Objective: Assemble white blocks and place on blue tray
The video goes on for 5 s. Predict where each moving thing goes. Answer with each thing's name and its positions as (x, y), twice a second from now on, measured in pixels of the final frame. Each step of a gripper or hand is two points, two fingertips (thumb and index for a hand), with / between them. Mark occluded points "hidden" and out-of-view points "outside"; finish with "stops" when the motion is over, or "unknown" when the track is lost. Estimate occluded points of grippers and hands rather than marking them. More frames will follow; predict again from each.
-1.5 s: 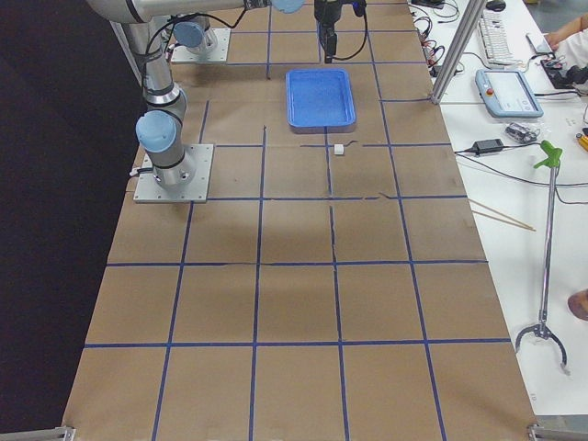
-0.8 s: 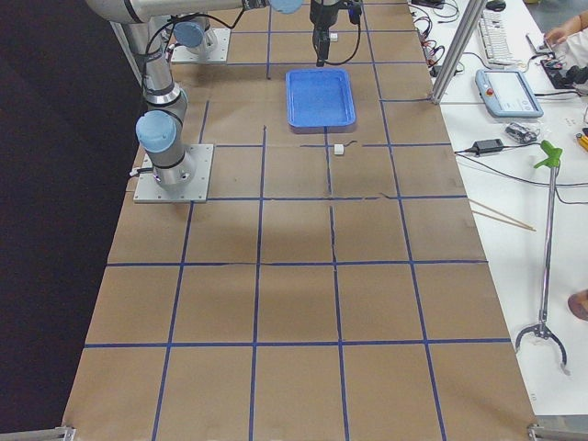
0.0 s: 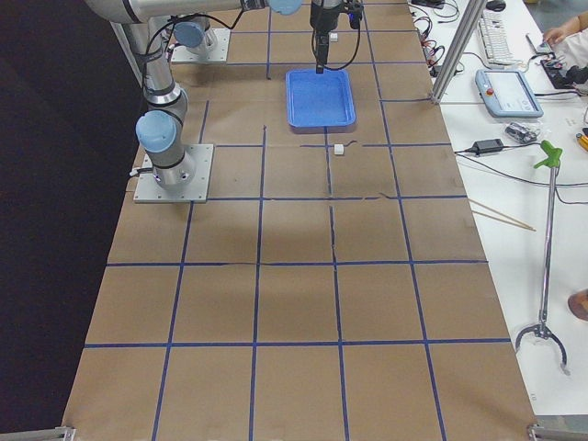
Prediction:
robot's left gripper: outside outside outside outside outside outside/(337, 8) (332, 20)/(332, 31) (333, 31)/(333, 41) (332, 37)/(332, 42) (333, 37)/(332, 42) (337, 50)/(333, 54)
robot's right gripper: (318, 56)/(319, 73) (318, 55)/(319, 73) (319, 54)/(319, 72) (320, 53)/(320, 70) (317, 51)/(322, 69) (313, 53)/(326, 69) (314, 57)/(334, 71) (319, 68)/(346, 76) (327, 84)/(355, 85) (326, 107)/(352, 107) (317, 129)/(342, 128)

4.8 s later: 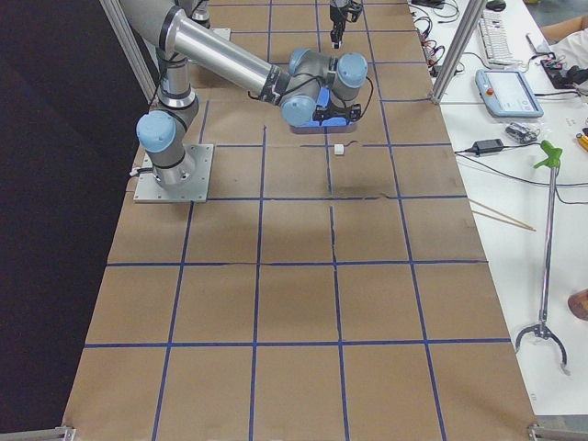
small white block: (338, 149) (338, 149) (338, 149) (338, 149) (338, 149) (339, 148) (341, 148) (342, 141) (343, 125) (333, 117) (323, 108)
small white block: (334, 37) (325, 57) (317, 77) (311, 91) (311, 94) (311, 96) (311, 96) (311, 96) hidden hidden hidden
robot's left gripper: (336, 45)/(334, 49) (333, 65)/(327, 68) (321, 83)/(313, 85) (312, 96)/(304, 96) (313, 98)/(305, 98) (319, 96)/(301, 96) (320, 74)/(301, 75) (313, 21)/(294, 24) outside/(299, 7) outside outside
robot's right gripper: (320, 124)/(345, 123) (318, 137)/(342, 136) (322, 142)/(345, 142) (325, 148)/(348, 147) (325, 151)/(347, 151) (327, 152)/(346, 152) (333, 152)/(342, 152) (340, 148)/(348, 148) (339, 129)/(348, 128) (329, 106)/(337, 105) (317, 100)/(325, 99)

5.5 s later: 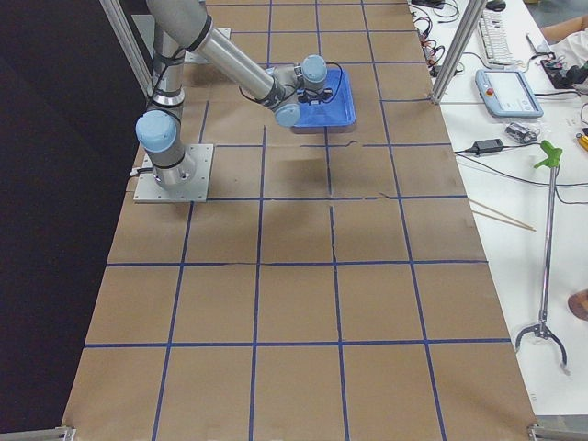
human hand: outside outside (553, 41)/(546, 40) (552, 41)/(545, 39) (551, 41)/(543, 39) (549, 41)/(542, 39) (557, 50)/(550, 50) (561, 54)/(553, 55) (556, 49)/(548, 48) (551, 44)/(543, 41) (551, 45)/(544, 41)

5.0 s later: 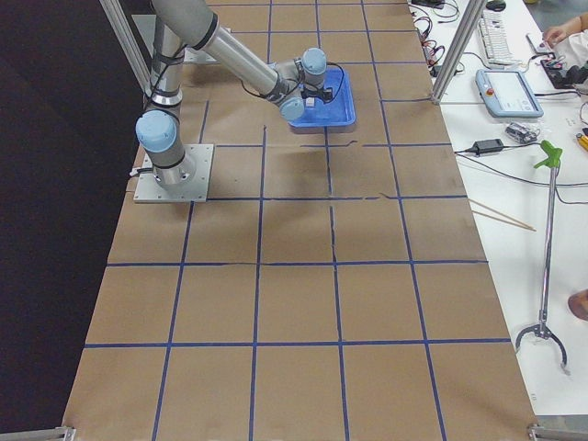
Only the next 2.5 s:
robot's right gripper: (302, 102)/(322, 103) (304, 91)/(326, 96) (313, 87)/(333, 98) (322, 81)/(333, 98) (312, 63)/(318, 81) (308, 60)/(310, 78)

